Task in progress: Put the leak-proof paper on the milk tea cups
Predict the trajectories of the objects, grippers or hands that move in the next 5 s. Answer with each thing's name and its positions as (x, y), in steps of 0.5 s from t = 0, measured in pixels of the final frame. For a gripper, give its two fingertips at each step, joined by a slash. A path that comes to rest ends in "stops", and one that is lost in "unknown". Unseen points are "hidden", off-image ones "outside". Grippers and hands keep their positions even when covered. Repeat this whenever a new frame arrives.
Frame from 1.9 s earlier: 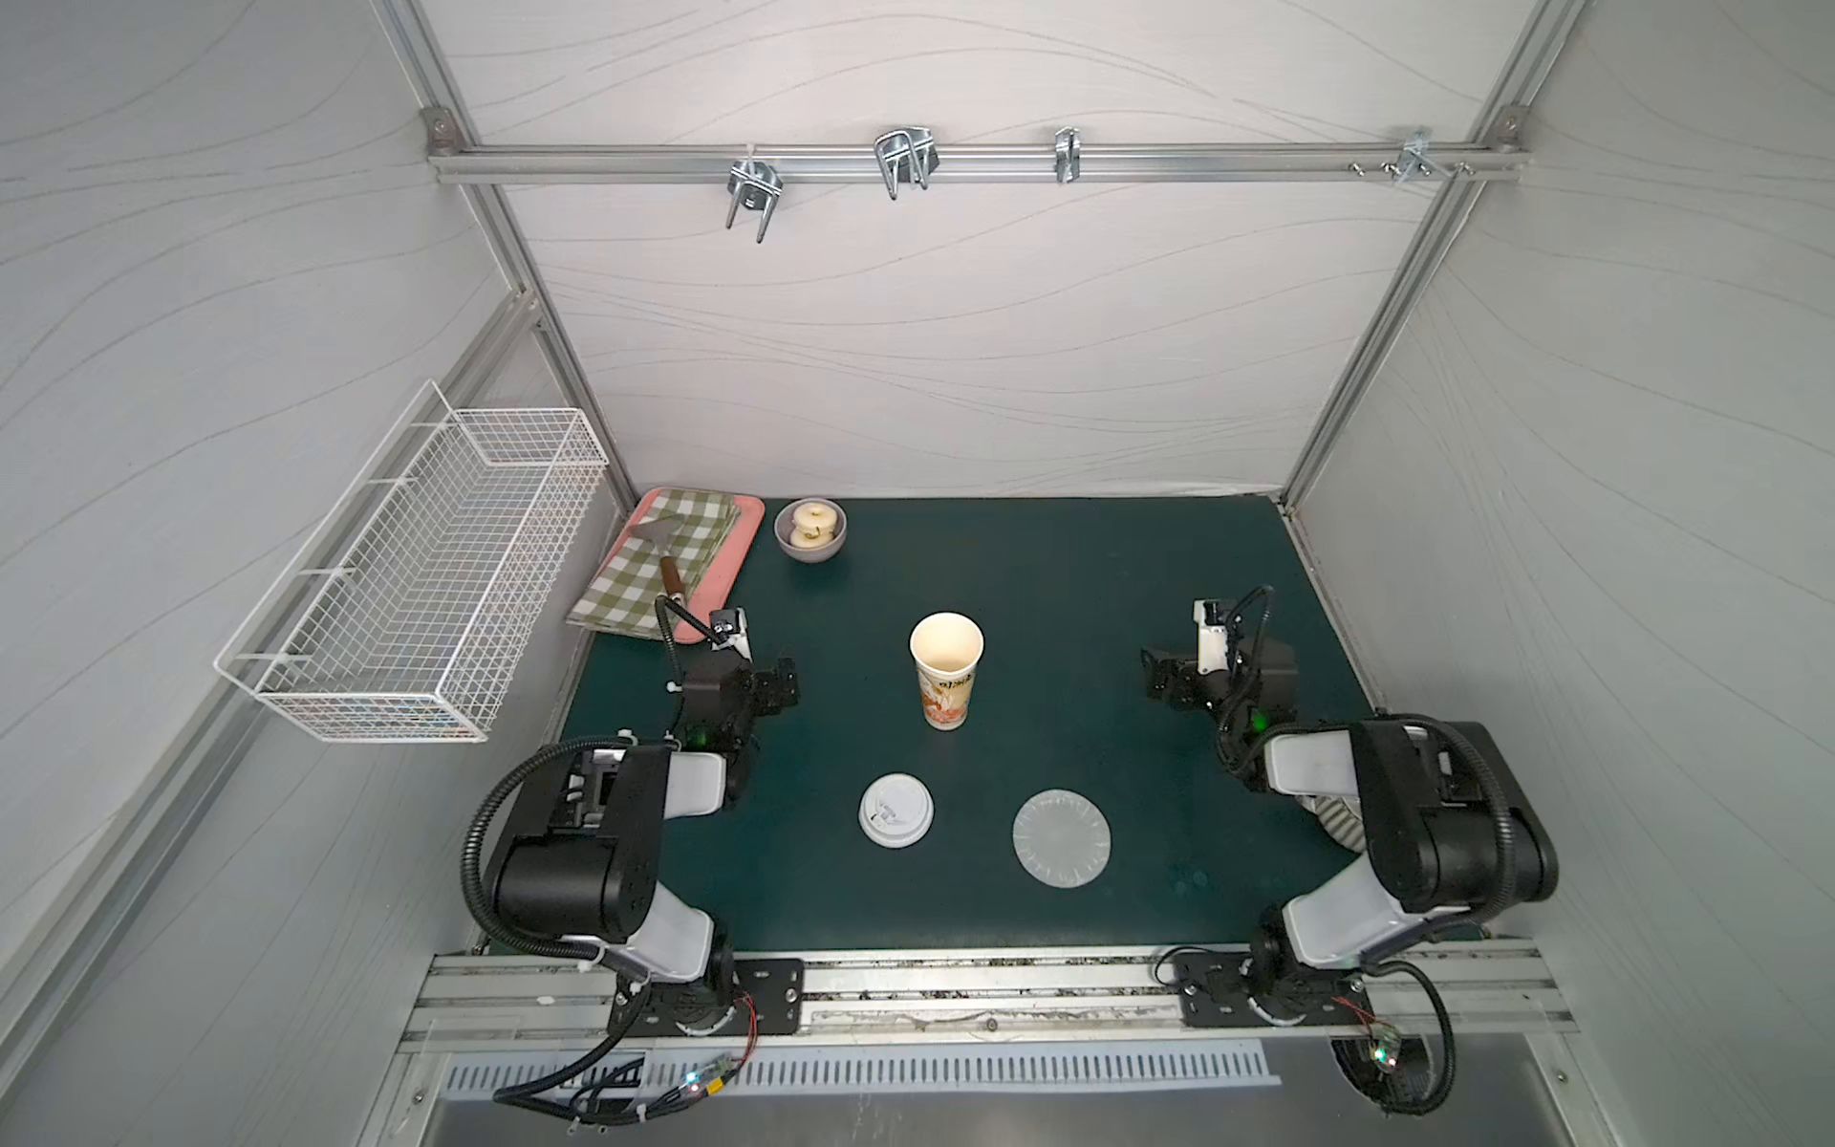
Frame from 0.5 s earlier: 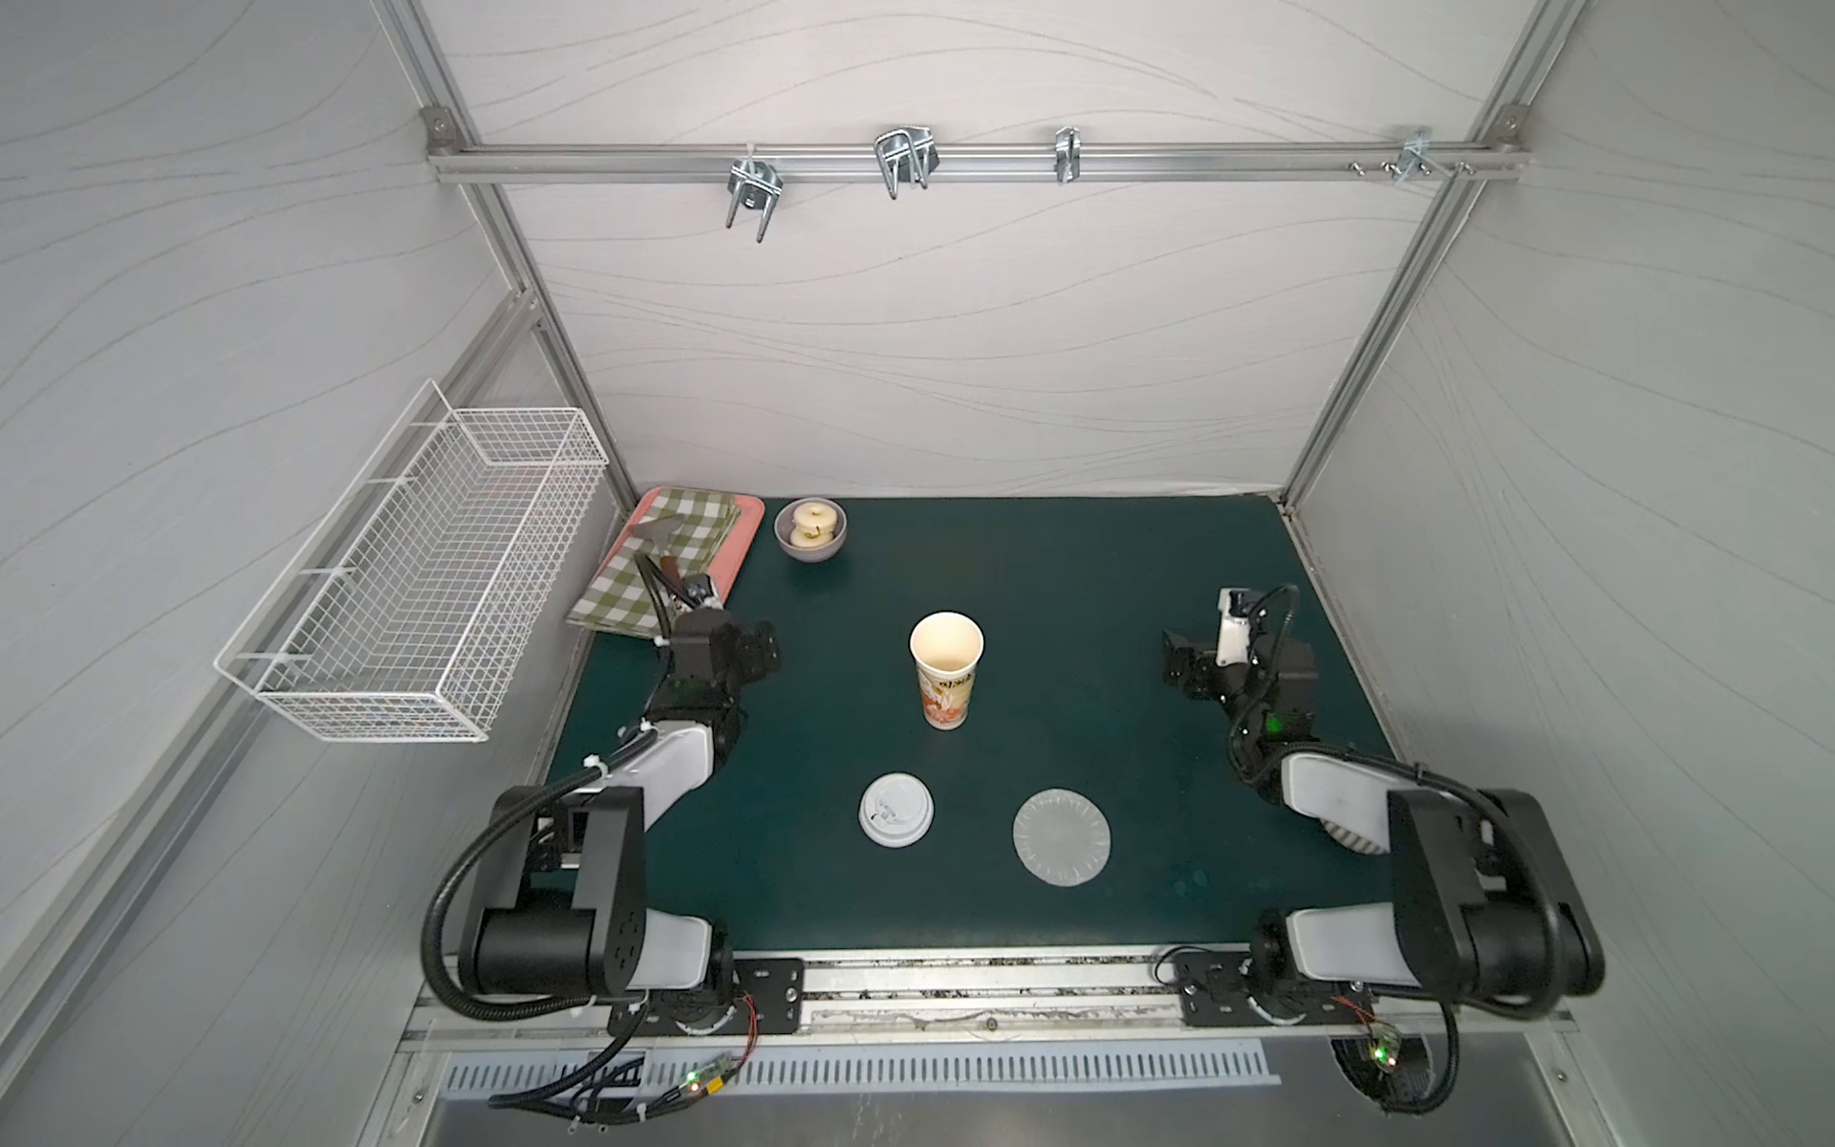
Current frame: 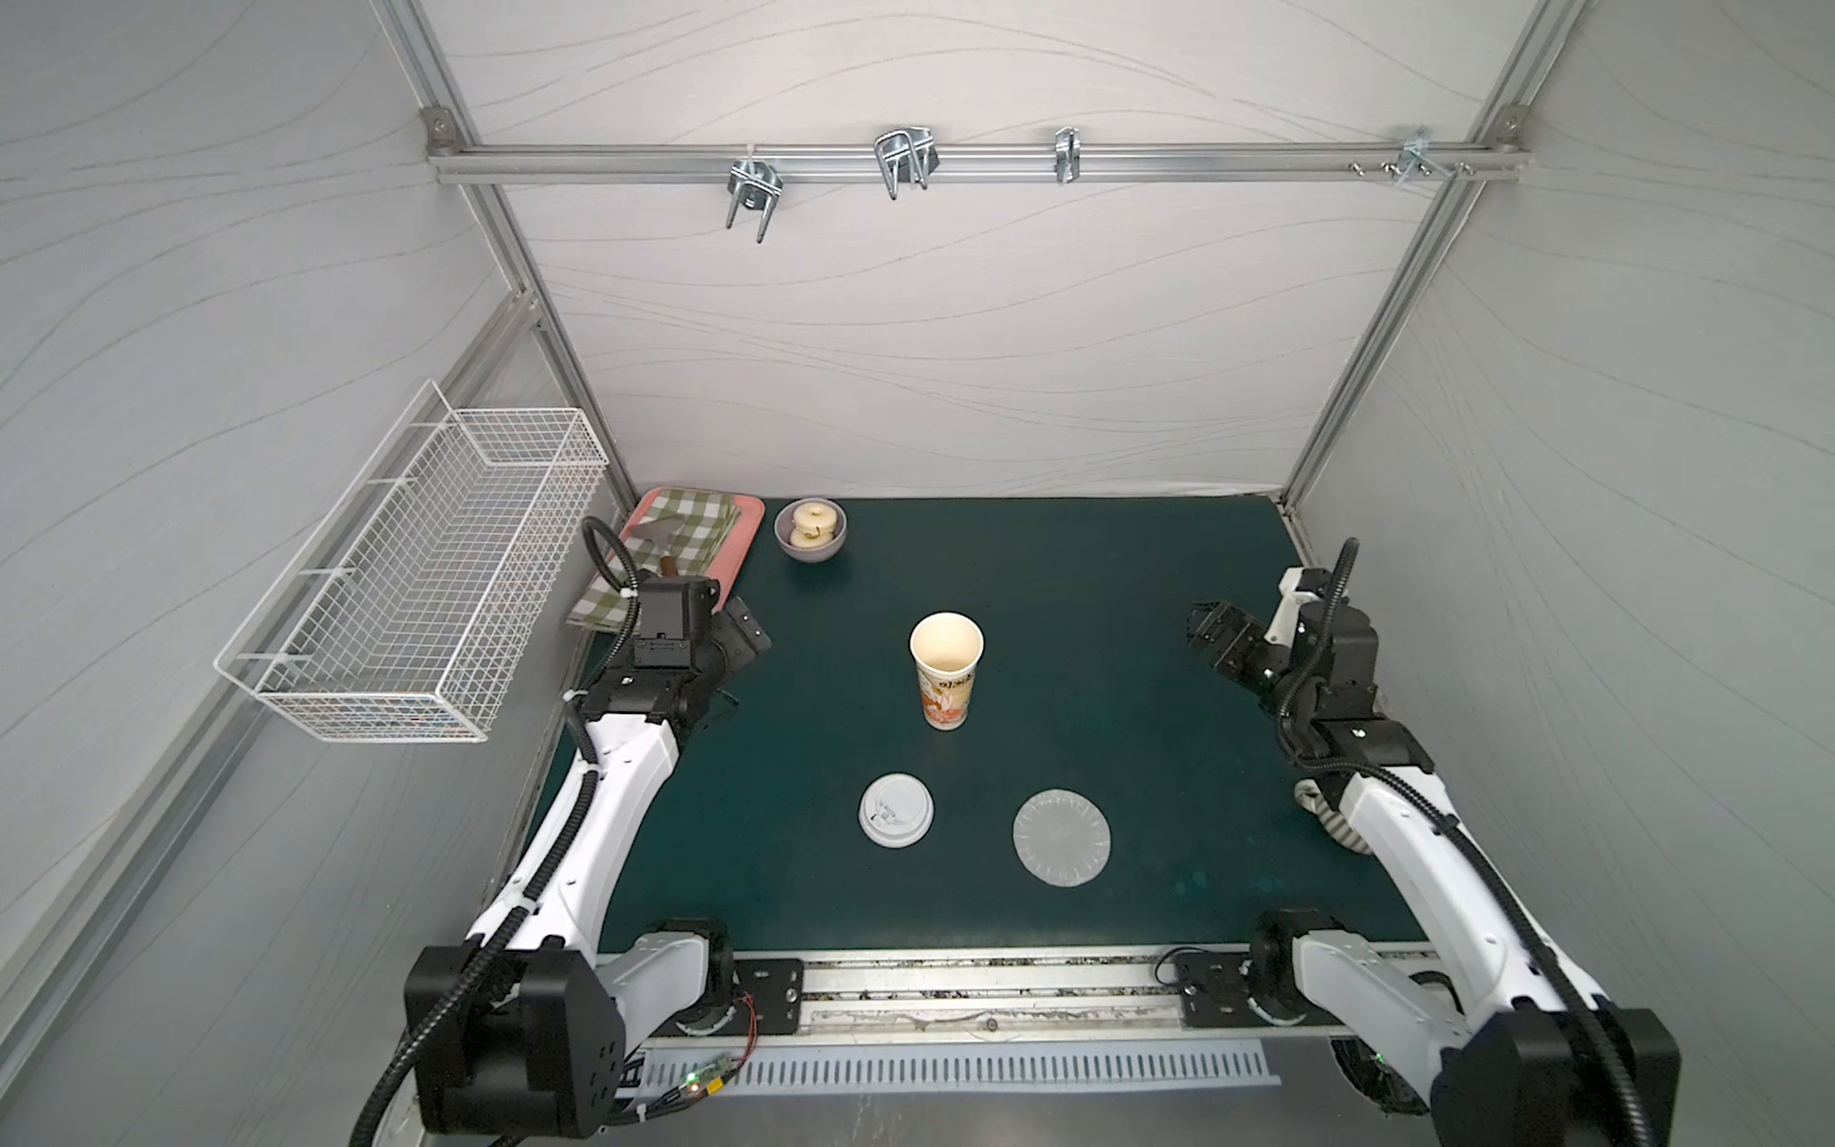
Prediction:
round translucent leak-proof paper: (1061, 837) (1061, 837) (1061, 837) (1039, 763) (1018, 688) (978, 621) (942, 622) (946, 633) stops
left gripper: (745, 608)/(768, 642) (820, 682)/(834, 725) (829, 700)/(837, 746) (830, 681)/(838, 728) (831, 663)/(839, 711) (832, 645)/(841, 695) stops
right gripper: (1198, 611)/(1190, 637) (1127, 780)/(1127, 797) (1107, 843)/(1110, 855) (1077, 762)/(1080, 773) (1047, 681)/(1050, 691) (1007, 612)/(1010, 619) (980, 611)/(983, 618) (983, 624)/(986, 633) stops

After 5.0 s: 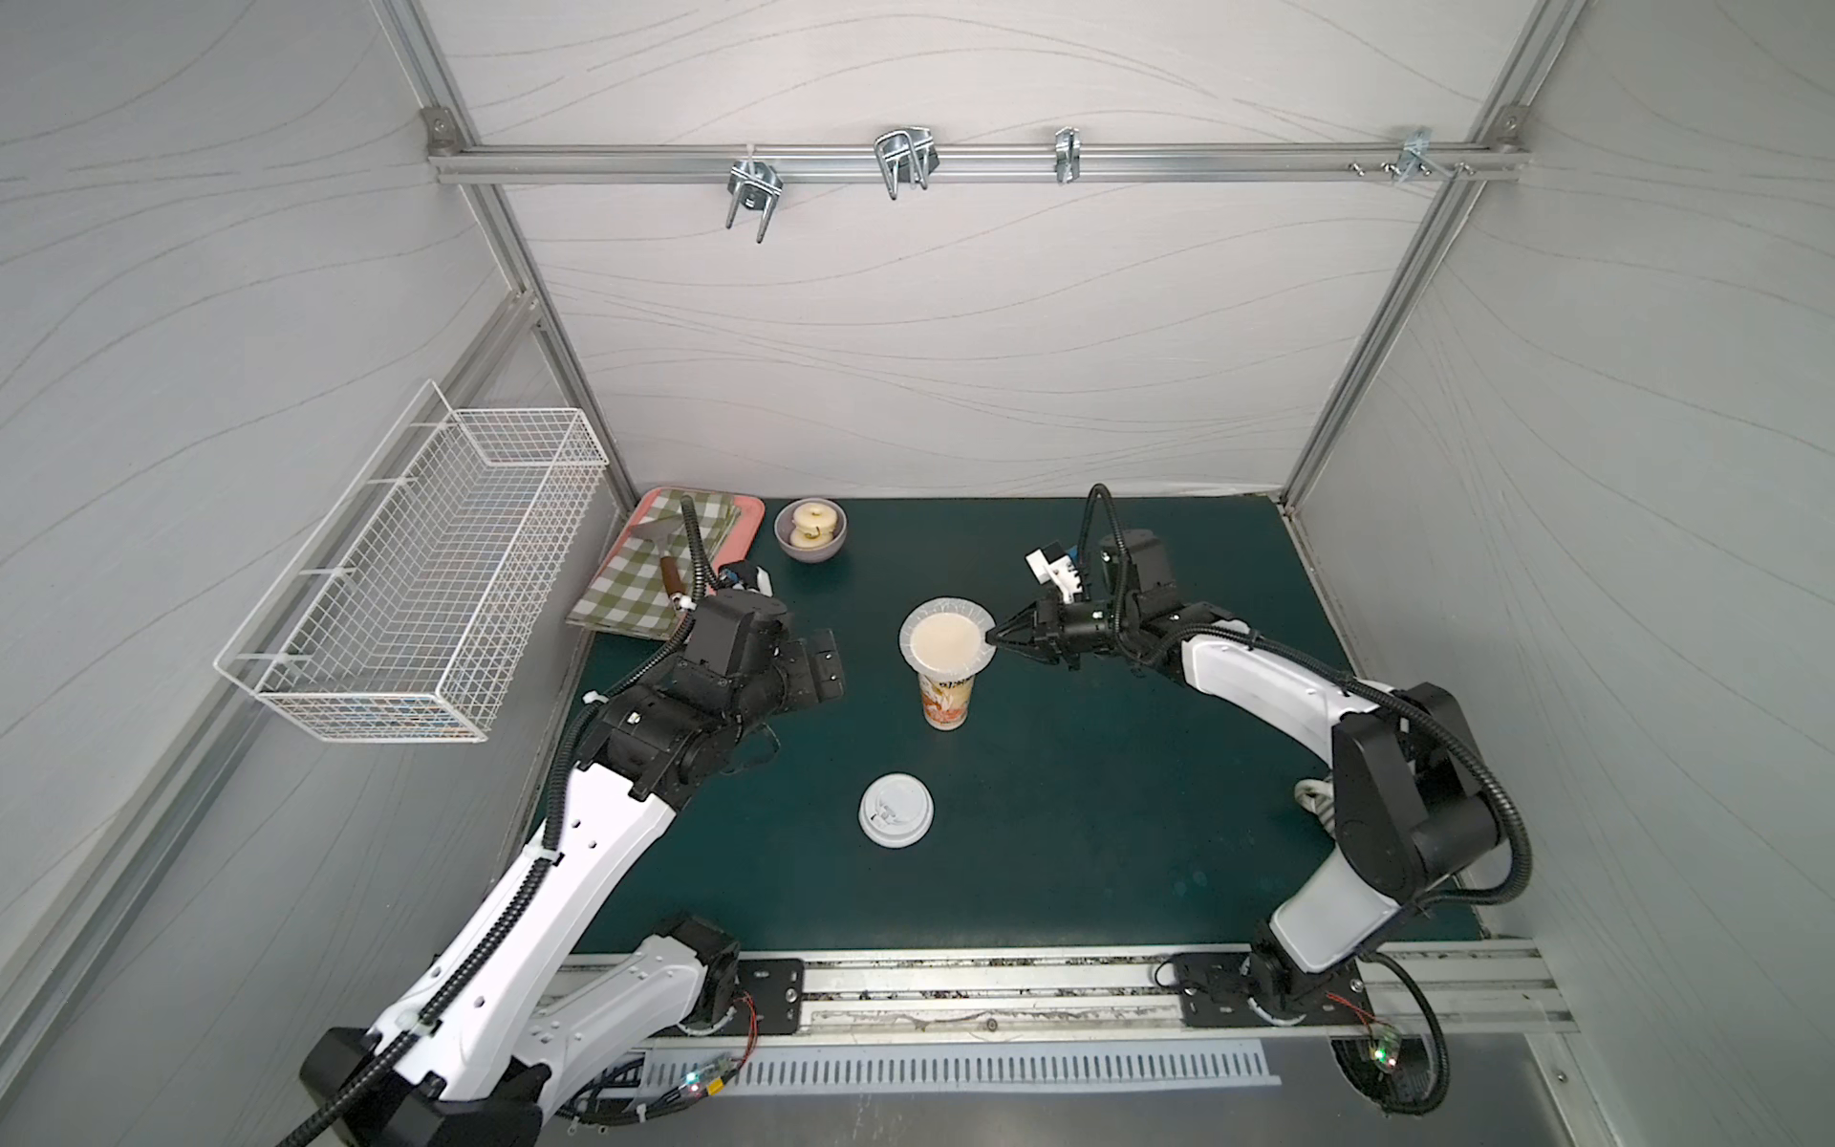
left gripper: (834, 639)/(843, 691) (834, 639)/(843, 691) (854, 677)/(859, 730) (899, 748)/(893, 800) (917, 781)/(905, 826) stops
right gripper: (983, 634)/(986, 639) (989, 628)/(999, 647) (1013, 638)/(1028, 660) (1048, 664)/(1062, 681) (1061, 669)/(1073, 686) stops

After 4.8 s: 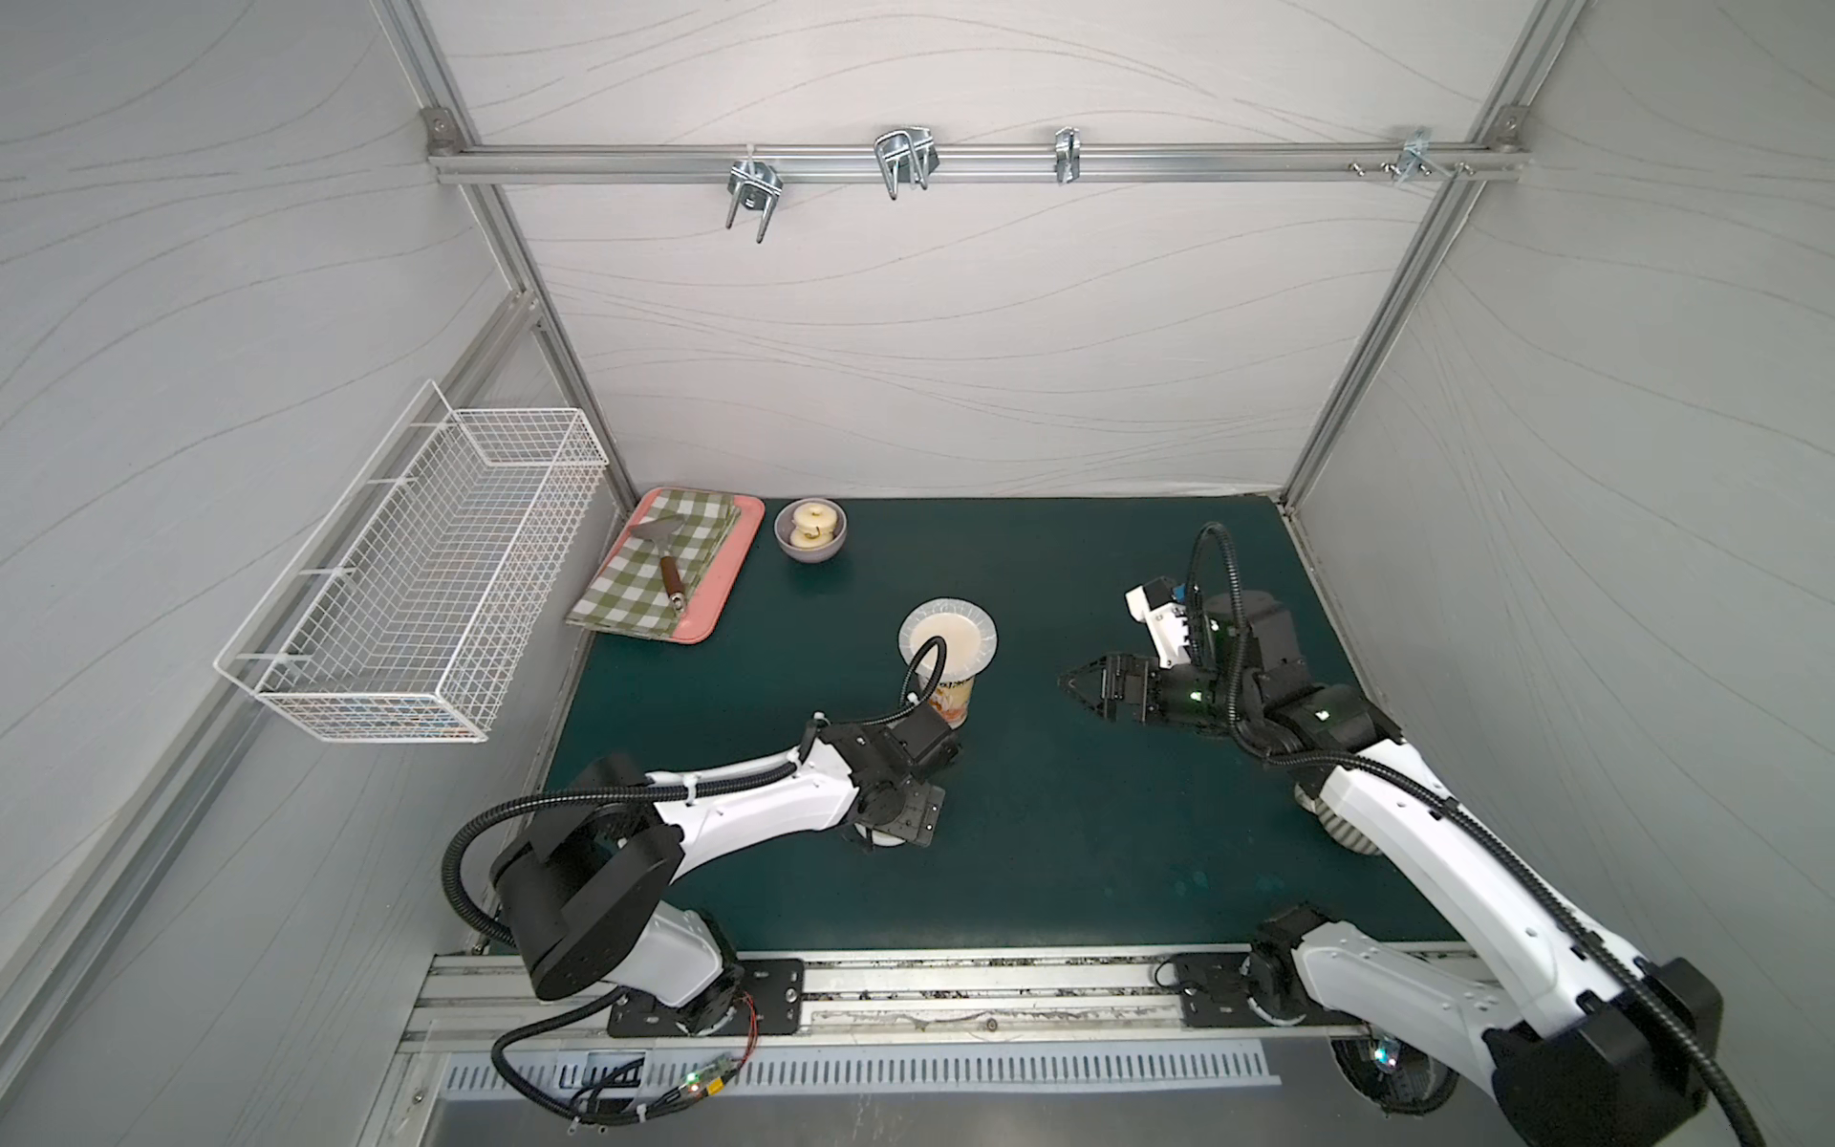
white plastic cup lid: (889, 812) (887, 811) (885, 810) (883, 809) (883, 809) (883, 809) (883, 809) (883, 809) (883, 809) (878, 806) (871, 765)
left gripper: (915, 789)/(897, 840) (911, 781)/(896, 833) (907, 773)/(894, 825) (903, 766)/(892, 817) (906, 783)/(892, 832) (905, 784)/(888, 832) (903, 786)/(886, 832) (903, 786)/(886, 832) (903, 786)/(886, 832) (899, 783)/(882, 830) (894, 742)/(876, 790)

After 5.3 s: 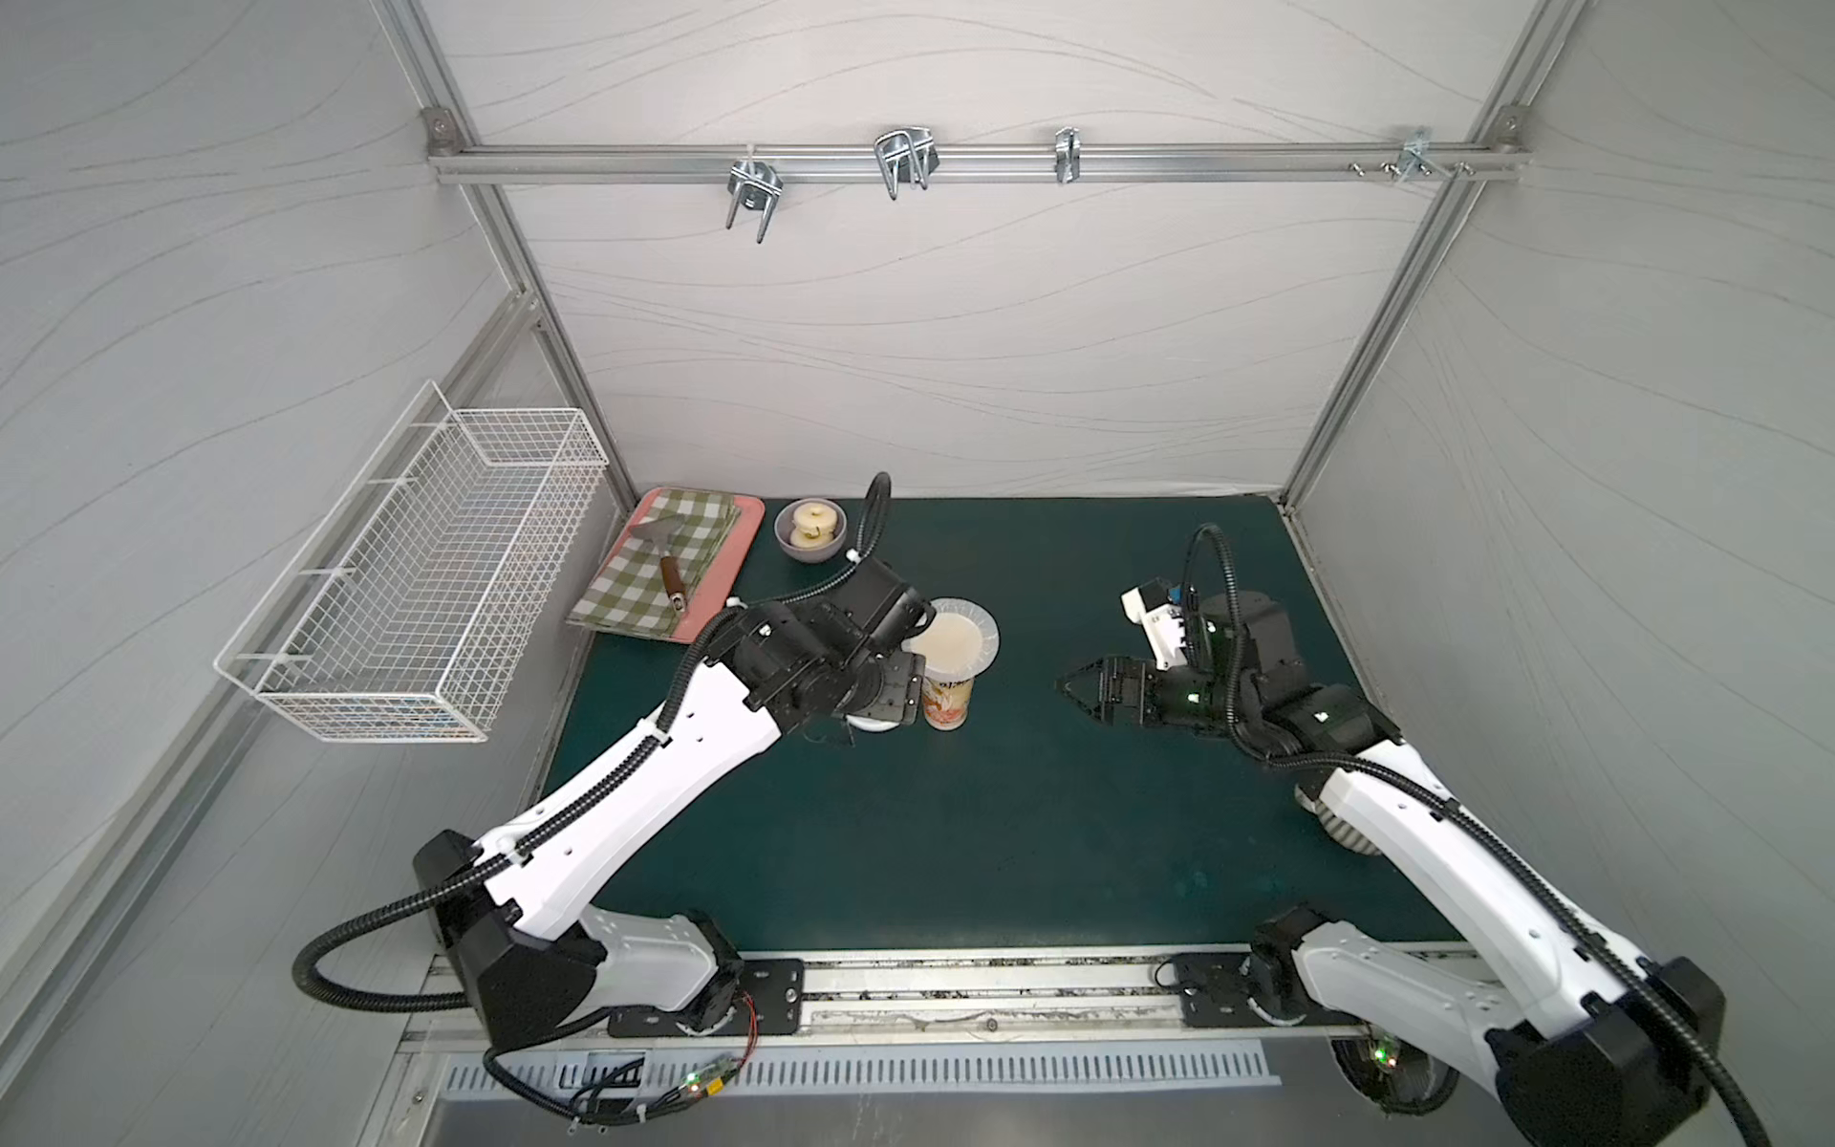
white plastic cup lid: (875, 694) (926, 628) (944, 629) stops
left gripper: (897, 671)/(880, 720) (946, 602)/(926, 648) (965, 610)/(924, 642) (969, 619)/(929, 642) stops

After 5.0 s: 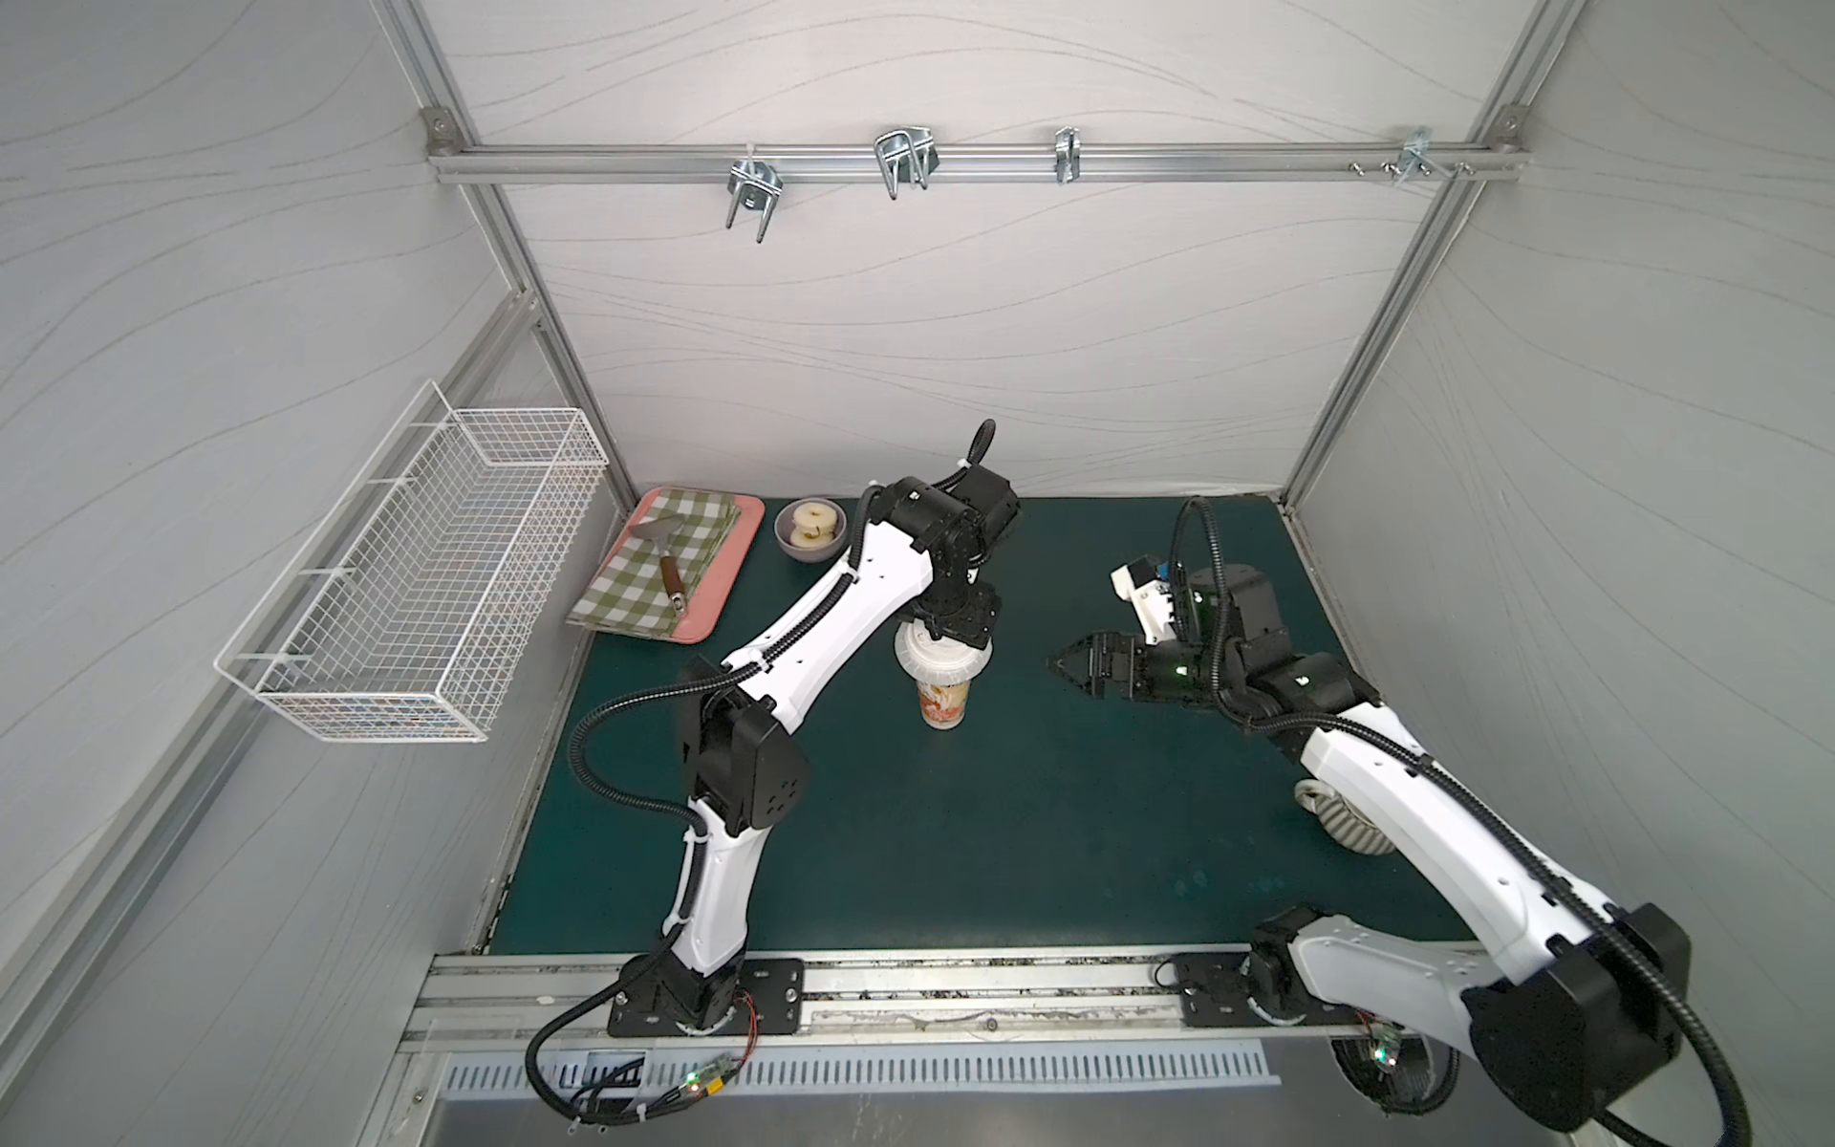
left gripper: (975, 631)/(938, 639) (975, 631)/(938, 639) (972, 637)/(938, 642) (969, 639)/(932, 645) (969, 639)/(932, 645) (969, 634)/(929, 640) (969, 634)/(929, 639) (969, 620)/(918, 629) (908, 579)/(917, 607) (914, 576)/(928, 605) (915, 598)/(926, 626)
right gripper: (1049, 660)/(1061, 677) (1049, 660)/(1061, 677) (1049, 660)/(1061, 677) (1049, 660)/(1061, 677) (1047, 660)/(1058, 677) (1044, 662)/(1055, 679) (1041, 660)/(1052, 677) (1030, 635)/(1042, 653) (994, 623)/(1006, 635) (971, 622)/(979, 634) (958, 630)/(967, 639)

